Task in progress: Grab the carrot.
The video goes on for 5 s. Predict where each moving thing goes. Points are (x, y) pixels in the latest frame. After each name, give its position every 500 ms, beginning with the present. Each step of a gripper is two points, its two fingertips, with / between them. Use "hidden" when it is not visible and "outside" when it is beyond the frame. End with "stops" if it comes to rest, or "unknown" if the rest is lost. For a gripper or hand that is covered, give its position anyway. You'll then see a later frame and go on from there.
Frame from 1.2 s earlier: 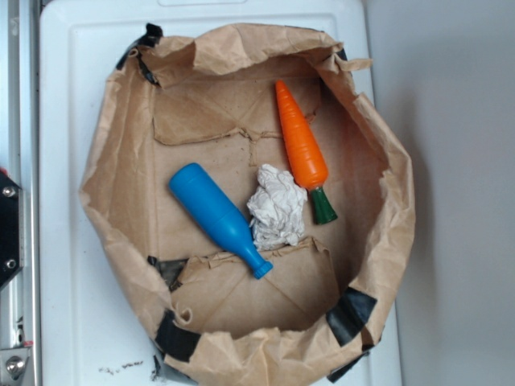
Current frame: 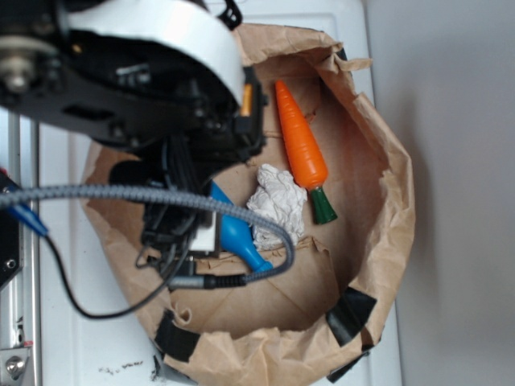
orange toy carrot: (304, 151) (304, 151) (304, 151) (304, 151) (304, 151) (304, 151) (304, 151) (304, 151) (303, 152) (300, 158) (295, 165)
crumpled white paper: (277, 207) (277, 207) (277, 207) (277, 207) (277, 207) (277, 207) (277, 207) (277, 208) (279, 209) (284, 213) (287, 216)
black robot gripper: (173, 149)/(237, 146) (203, 150)/(264, 146) (233, 151)/(291, 146) (264, 153)/(318, 146) (263, 152)/(318, 151) (255, 146)/(310, 155) (266, 117)/(321, 132) (273, 110)/(325, 131) (272, 119)/(319, 143) (276, 133)/(320, 156) (269, 142)/(312, 158)

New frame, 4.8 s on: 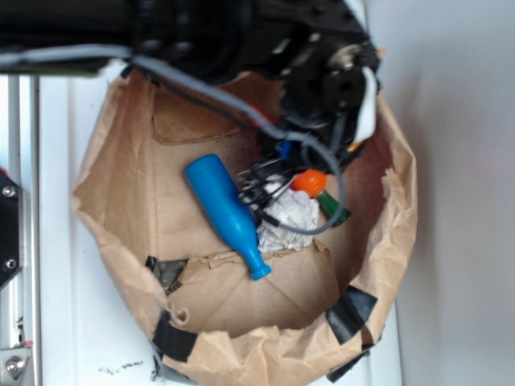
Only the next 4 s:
orange toy carrot: (296, 165) (294, 165) (293, 165) (291, 165) (292, 165) (294, 165) (298, 172) (297, 174) (290, 176)
blue plastic bottle: (226, 213) (226, 215) (226, 216) (225, 217) (219, 218) (208, 219) (212, 218) (197, 221) (203, 213)
crumpled white paper: (287, 216) (286, 215) (284, 213) (283, 211) (283, 211) (282, 211) (286, 216) (289, 217) (283, 235)
black robot gripper: (274, 142)/(315, 164) (261, 142)/(307, 149) (248, 143)/(298, 134) (238, 142)/(291, 120) (244, 146)/(294, 123) (258, 167)/(299, 143) (270, 179)/(301, 151) (269, 179)/(296, 153) (264, 174)/(284, 152)

